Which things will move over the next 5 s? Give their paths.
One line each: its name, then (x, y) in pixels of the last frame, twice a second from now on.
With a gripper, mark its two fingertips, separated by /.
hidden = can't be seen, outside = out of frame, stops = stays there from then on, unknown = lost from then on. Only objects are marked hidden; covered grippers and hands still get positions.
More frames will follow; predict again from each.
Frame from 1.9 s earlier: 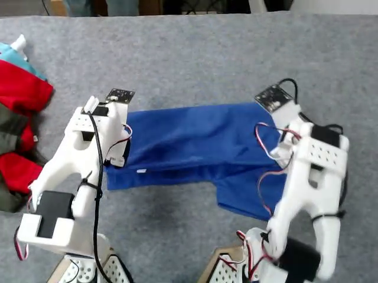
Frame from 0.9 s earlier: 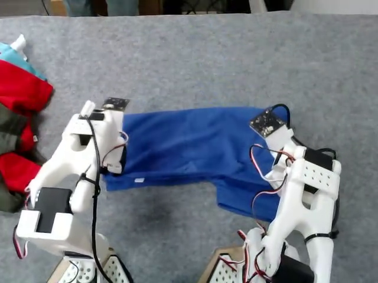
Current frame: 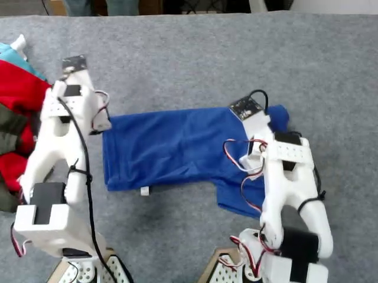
left gripper: (111, 137)/(107, 128) (119, 136)/(117, 131) (119, 136)/(117, 131) (119, 136)/(117, 131) (119, 136)/(117, 131) (119, 136)/(117, 131) (119, 136)/(117, 131) (119, 132)/(117, 128) (121, 123)/(119, 119) (119, 116)/(118, 112) (120, 137)/(119, 133)
right gripper: (256, 174)/(249, 167) (255, 198)/(250, 192) (264, 166)/(259, 162) (255, 183)/(250, 178) (257, 202)/(253, 197) (269, 164)/(264, 159) (274, 133)/(271, 128) (285, 118)/(281, 114) (286, 119)/(283, 115) (287, 119)/(284, 115) (286, 133)/(282, 129)

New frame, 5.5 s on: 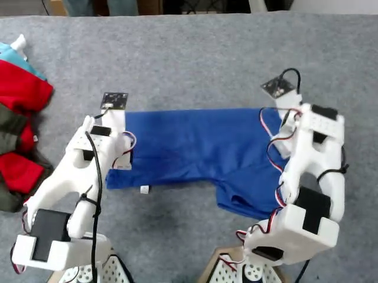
blue T-shirt: (204, 154) (204, 154) (204, 154) (204, 154) (204, 154) (204, 154) (204, 154) (203, 153) (201, 149) (199, 147) (198, 147)
left gripper: (122, 165)/(121, 160) (118, 170)/(116, 166) (118, 169)/(117, 165) (115, 169)/(113, 165) (111, 172)/(110, 168) (106, 173)/(105, 169) (106, 173)/(105, 169) (106, 173)/(105, 169) (106, 173)/(105, 169) (106, 173)/(105, 169) (106, 171)/(109, 165)
right gripper: (283, 152)/(280, 147) (285, 155)/(282, 151) (285, 153)/(281, 149) (286, 156)/(282, 152) (274, 181)/(271, 173) (262, 210)/(261, 197) (258, 212)/(258, 204) (258, 198)/(257, 195) (256, 170)/(255, 167) (254, 146)/(253, 143) (259, 135)/(257, 129)

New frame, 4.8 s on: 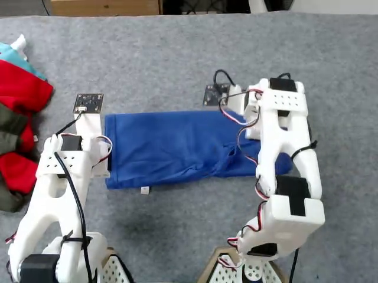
blue T-shirt: (198, 147) (198, 147) (198, 147) (192, 147) (178, 148) (178, 147) (190, 147) (201, 146) (208, 144) stops
left gripper: (106, 173)/(105, 169) (107, 167)/(114, 159) (101, 163)/(121, 154) (102, 158)/(116, 154) (96, 156)/(101, 155) (115, 151)/(119, 150) (157, 142)/(160, 141) (198, 132)/(202, 132) (228, 133)/(232, 132) (237, 135)/(240, 134) (227, 122)/(241, 119)
right gripper: (251, 135)/(250, 131) (271, 134)/(266, 126) (300, 142)/(293, 135) (316, 160)/(309, 156) (318, 170)/(311, 166) stops

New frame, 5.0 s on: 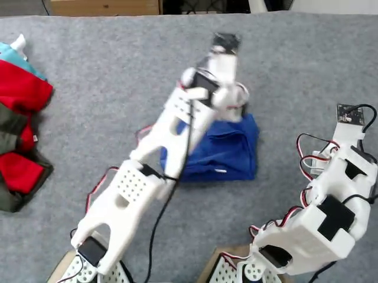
left gripper: (227, 122)/(241, 119) (161, 93)/(172, 90) (145, 117)/(155, 115) (128, 142)/(137, 139) (115, 161)/(123, 159) stops
right gripper: (318, 172)/(312, 168) (304, 143)/(295, 137) (286, 134)/(277, 128) (269, 125)/(259, 118) (244, 120)/(234, 113) (211, 127)/(202, 121) (227, 121)/(221, 117) (234, 118)/(227, 113) (210, 130)/(202, 123) (239, 110)/(235, 107) (241, 111)/(234, 106)

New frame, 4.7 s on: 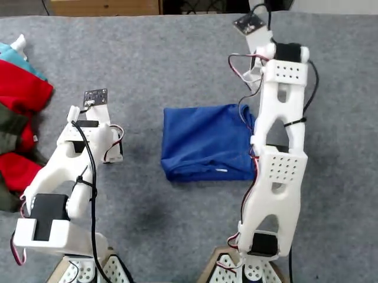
left gripper: (113, 160)/(122, 158) (113, 160)/(122, 158) (113, 160)/(122, 158) (120, 156)/(129, 154) (121, 155)/(130, 153) (120, 155)/(129, 153) (120, 155)/(129, 153) (120, 154)/(129, 152) (120, 148)/(129, 146) (158, 133)/(168, 131) (158, 127)/(167, 125)
right gripper: (251, 103)/(247, 100) (234, 116)/(225, 109) (250, 119)/(245, 114) (260, 113)/(251, 106) (253, 134)/(244, 126) (242, 161)/(233, 154) (231, 176)/(224, 170) (226, 169)/(220, 165) (235, 155)/(227, 148) (252, 161)/(242, 153) (266, 163)/(256, 156)

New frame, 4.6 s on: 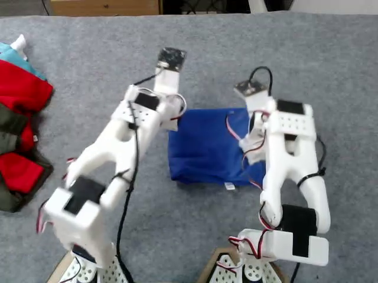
blue T-shirt: (216, 147) (216, 147) (216, 147) (216, 147) (216, 147) (216, 146) (216, 145) (214, 145) (212, 145) (212, 143) (217, 132)
left gripper: (168, 129)/(177, 127) (155, 126)/(165, 124) (142, 123)/(152, 121) (125, 160)/(135, 158) (119, 177)/(128, 176) stops
right gripper: (255, 163)/(246, 155) (269, 163)/(259, 157) (283, 163)/(272, 159) (279, 181)/(268, 172) (261, 180)/(250, 167) (251, 173)/(240, 160) (250, 169)/(242, 158) (246, 168)/(240, 160) (241, 166)/(238, 162) (240, 160)/(237, 157) (251, 139)/(248, 136)

